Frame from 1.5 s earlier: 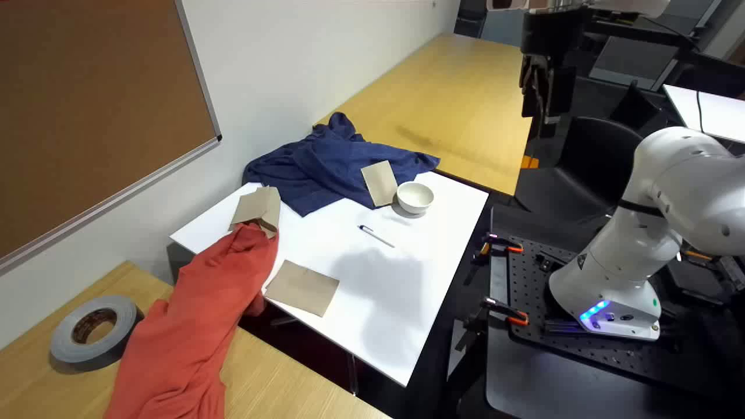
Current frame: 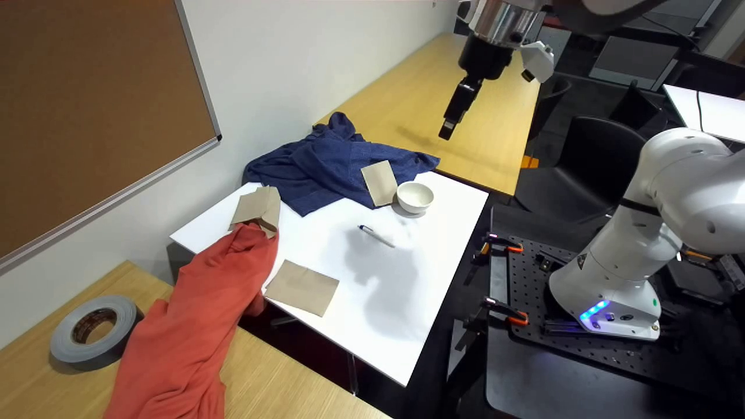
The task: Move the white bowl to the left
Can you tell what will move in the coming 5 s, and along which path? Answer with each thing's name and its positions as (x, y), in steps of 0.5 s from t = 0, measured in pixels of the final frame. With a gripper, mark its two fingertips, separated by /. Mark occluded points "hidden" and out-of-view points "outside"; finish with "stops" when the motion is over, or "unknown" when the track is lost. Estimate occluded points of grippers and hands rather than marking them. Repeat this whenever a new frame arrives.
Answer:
gripper: (453, 121)/(443, 137) (432, 142)/(414, 155) (432, 155)/(411, 166) (433, 156)/(411, 168) (429, 163)/(407, 173) (421, 177)/(399, 189) (414, 185)/(393, 198) (412, 191)/(391, 202) (407, 194)/(393, 201) (401, 197)/(399, 198) (398, 200)/(395, 201)

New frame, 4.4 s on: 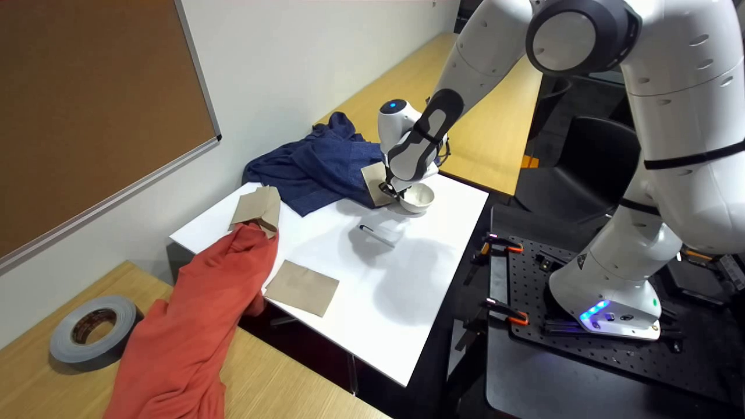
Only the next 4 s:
white bowl: (416, 198) (412, 197) (408, 198) (401, 210) (395, 226) (385, 248) (376, 265) (372, 276) (368, 283)
gripper: (402, 197)/(398, 199) (399, 199)/(397, 200) (393, 202)/(391, 203) (390, 210)/(388, 212) (384, 234)/(383, 236) (378, 259)/(377, 262) (375, 281)/(375, 285) (372, 292)/(372, 296) (368, 293)/(368, 299)

